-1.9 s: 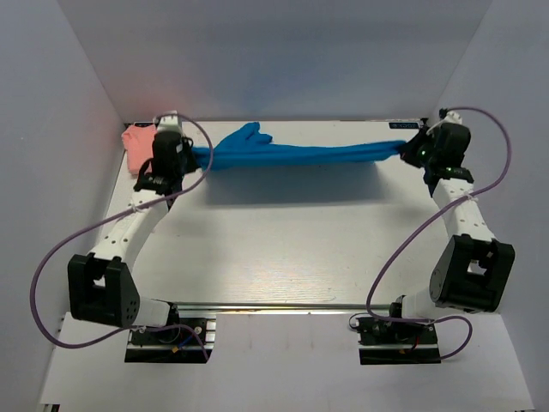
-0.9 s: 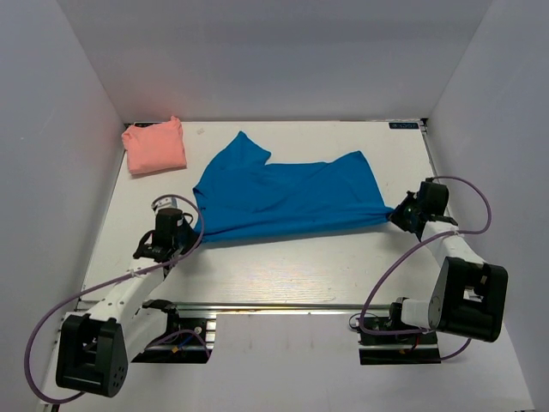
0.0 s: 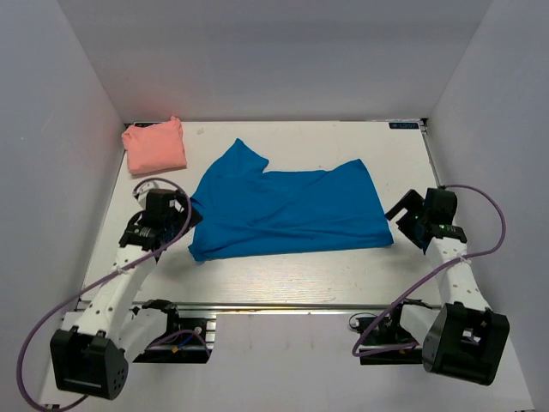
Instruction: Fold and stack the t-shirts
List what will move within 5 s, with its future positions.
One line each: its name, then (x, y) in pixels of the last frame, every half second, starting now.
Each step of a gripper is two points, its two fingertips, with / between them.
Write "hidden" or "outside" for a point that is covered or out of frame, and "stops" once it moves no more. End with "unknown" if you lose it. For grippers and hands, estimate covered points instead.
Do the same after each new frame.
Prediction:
blue t-shirt: (281, 211) (281, 211) (281, 211) (281, 211) (282, 211) (283, 213) (290, 216) (298, 223) (298, 225) (296, 226) (294, 226)
robot's left gripper: (176, 233)/(198, 216) (199, 164)/(223, 157) (221, 146)/(242, 145) (239, 146)/(250, 147) (243, 152)/(243, 152) (234, 146)/(234, 146) (225, 190)/(225, 190) (221, 224)/(221, 224) (219, 242)/(222, 242) (205, 242)/(227, 238) (208, 220)/(231, 214)
robot's right gripper: (386, 214)/(406, 232) (372, 160)/(394, 171) (361, 140)/(383, 145) (345, 152)/(363, 154) (355, 159)/(355, 159) (360, 160)/(360, 160) (365, 172)/(365, 172) (374, 172)/(374, 172) (375, 186)/(375, 186) (376, 198)/(395, 206) (350, 185)/(373, 192)

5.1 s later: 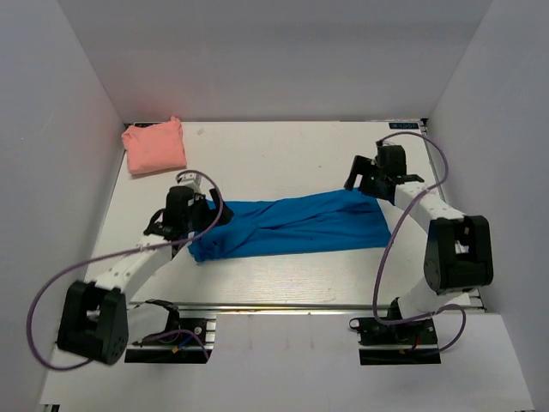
blue t-shirt: (293, 226) (290, 223) (299, 213) (277, 217) (267, 218) (266, 215) (265, 215) (265, 215) (265, 215) (265, 215) (261, 222)
robot's left gripper: (209, 219)/(232, 213) (218, 216)/(240, 209) (258, 154)/(276, 151) (292, 143)/(307, 143) (286, 140)/(304, 138) (260, 133)/(280, 130) (243, 95)/(270, 94) (216, 237)/(241, 232) (213, 261)/(237, 255) (214, 269)/(238, 263) (218, 266)/(242, 260)
robot's right gripper: (345, 185)/(368, 191) (332, 196)/(353, 202) (322, 235)/(343, 238) (263, 278)/(277, 267) (266, 293)/(281, 279) (282, 281)/(303, 269) (293, 275)/(317, 267) (286, 281)/(305, 273) (277, 279)/(287, 274) (279, 272)/(279, 272) (272, 278)/(272, 278)

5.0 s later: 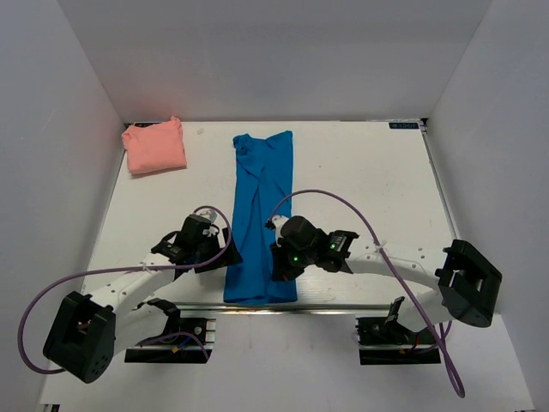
blue t-shirt: (262, 221) (260, 225) (259, 227) (259, 227) (260, 230) (260, 232) (260, 226) (261, 213) (261, 202) (261, 198) (261, 197)
robot's left gripper: (218, 266)/(241, 260) (218, 267)/(241, 261) (215, 270)/(239, 264) (219, 277)/(240, 272) (231, 300)/(246, 296) (227, 312)/(236, 310) (244, 293)/(245, 293) (252, 261)/(253, 261) (246, 224)/(248, 223) (240, 206)/(242, 206) (244, 202)/(246, 201)
robot's right gripper: (272, 278)/(272, 278) (261, 287)/(261, 287) (246, 296)/(261, 281) (272, 296)/(294, 286) (279, 307)/(294, 301) (286, 307)/(287, 306) (277, 294)/(277, 294) (282, 265)/(282, 265) (286, 232)/(286, 232) (288, 218)/(288, 218) (283, 209)/(283, 209)

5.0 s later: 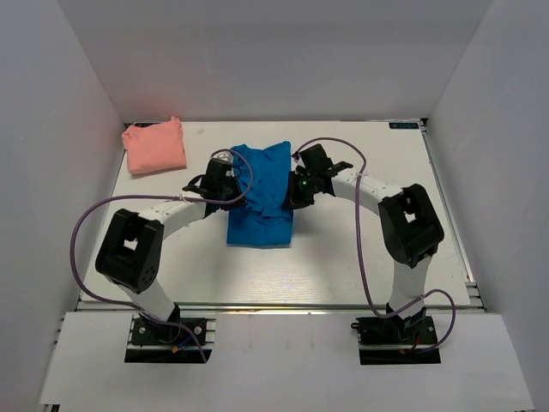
robot's left gripper: (243, 202)/(245, 201) (234, 178)/(251, 170) (225, 178)/(244, 168) (197, 213)/(220, 202) (195, 237)/(217, 227) (203, 240)/(225, 231) (222, 240)/(234, 236) (236, 240)/(236, 240) (236, 241)/(236, 241) (233, 209)/(233, 209) (228, 197)/(228, 197)
robot's right gripper: (283, 209)/(283, 209) (279, 181)/(291, 189) (291, 174)/(309, 181) (269, 230)/(288, 223) (241, 194)/(260, 186) (264, 192)/(285, 185) (288, 235)/(303, 232) (286, 238)/(287, 238) (292, 242)/(292, 242) (281, 211)/(281, 211) (275, 191)/(275, 191)

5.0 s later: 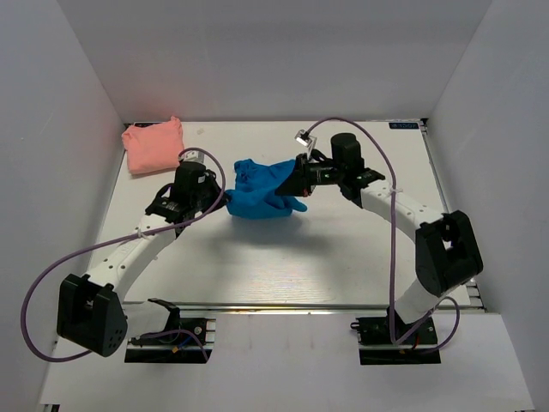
blue t-shirt: (263, 191) (260, 189) (264, 180) (269, 175) (269, 175) (269, 179) (270, 207) (268, 227) stops
robot's left gripper: (228, 197)/(228, 197) (227, 190)/(227, 190) (232, 158)/(232, 158) (237, 155)/(247, 150) (237, 162)/(256, 157) (243, 179)/(261, 175) (241, 225)/(260, 223) (220, 217)/(242, 215) (221, 221)/(243, 218) stops
robot's right gripper: (275, 191)/(275, 191) (280, 186)/(280, 186) (286, 162)/(286, 162) (297, 158)/(298, 159) (303, 156)/(319, 158) (283, 176)/(299, 177) (283, 214)/(298, 214) (287, 225)/(306, 224) (290, 231)/(291, 231) (285, 226)/(285, 226) (283, 231)/(283, 231)

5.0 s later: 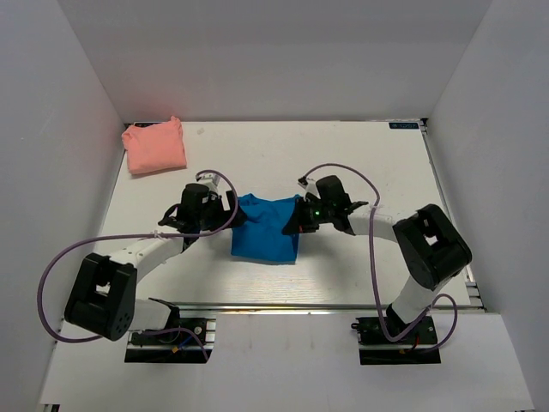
blue t-shirt: (266, 228) (268, 229) (268, 229) (268, 229) (269, 224) (272, 216) (273, 215) (274, 215) (276, 212) (269, 198) (251, 175)
robot's left gripper: (225, 220)/(247, 217) (226, 217)/(249, 214) (230, 215)/(246, 213) (236, 211)/(245, 210) (240, 207)/(240, 207) (234, 207)/(245, 205) (219, 193)/(243, 188) (229, 217)/(250, 215) (247, 218)/(254, 218) (252, 198)/(252, 198) (233, 159)/(233, 159)
robot's right gripper: (283, 231)/(283, 231) (287, 233)/(294, 234) (287, 218)/(299, 217) (289, 211)/(289, 211) (294, 200)/(294, 200) (295, 200)/(295, 200) (286, 179)/(306, 178) (300, 198)/(320, 197) (322, 195)/(344, 196) (337, 197)/(362, 201) (344, 200)/(370, 205)

